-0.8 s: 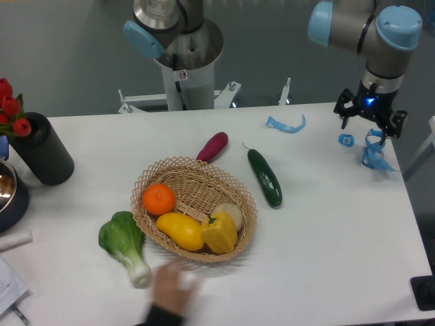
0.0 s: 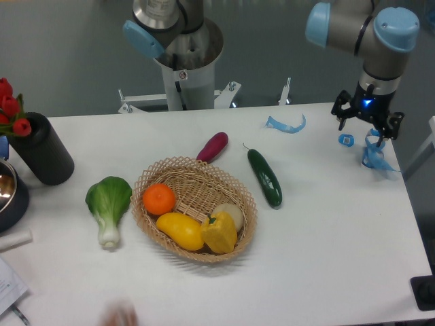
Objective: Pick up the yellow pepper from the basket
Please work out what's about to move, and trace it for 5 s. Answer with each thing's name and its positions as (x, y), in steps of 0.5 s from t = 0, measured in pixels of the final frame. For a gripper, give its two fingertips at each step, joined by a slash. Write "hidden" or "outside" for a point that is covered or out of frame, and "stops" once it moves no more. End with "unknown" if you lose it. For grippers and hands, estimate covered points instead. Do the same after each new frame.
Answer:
yellow bell pepper: (219, 232) (219, 232) (219, 232) (219, 232) (219, 233) (218, 237) (217, 240) (218, 241) (221, 241) (227, 239) (268, 219)
gripper: (378, 143)/(343, 128) (350, 157)/(318, 139) (309, 185)/(281, 163) (277, 206)/(257, 179) (240, 230)/(228, 200) (234, 237)/(223, 207) (227, 244)/(216, 215) (221, 238)/(217, 227) (221, 241)/(215, 230) (228, 234)/(219, 225) (275, 213)/(264, 206)

